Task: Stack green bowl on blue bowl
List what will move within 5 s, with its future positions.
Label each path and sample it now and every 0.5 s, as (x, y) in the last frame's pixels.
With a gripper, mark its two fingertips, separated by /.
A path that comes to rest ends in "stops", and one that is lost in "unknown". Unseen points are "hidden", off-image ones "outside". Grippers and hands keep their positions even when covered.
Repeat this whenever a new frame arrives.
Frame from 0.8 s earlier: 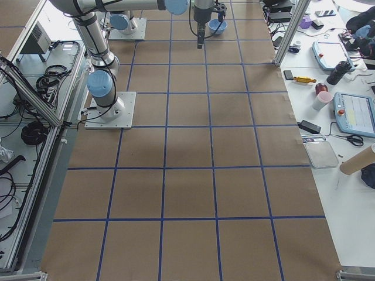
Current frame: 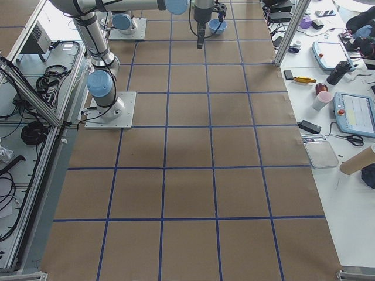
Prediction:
green bowl: hidden hidden hidden hidden hidden hidden hidden hidden (219, 1) (220, 7) (221, 13)

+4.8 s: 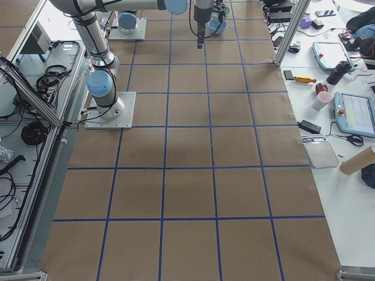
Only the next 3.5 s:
green bowl: (221, 12) (220, 16) (219, 20) (218, 22) stops
right gripper: (219, 9)/(219, 7) (218, 13)/(218, 11) (217, 17)/(217, 15) (217, 17)/(217, 15) (216, 15)/(216, 12) (216, 12)/(216, 9) outside outside

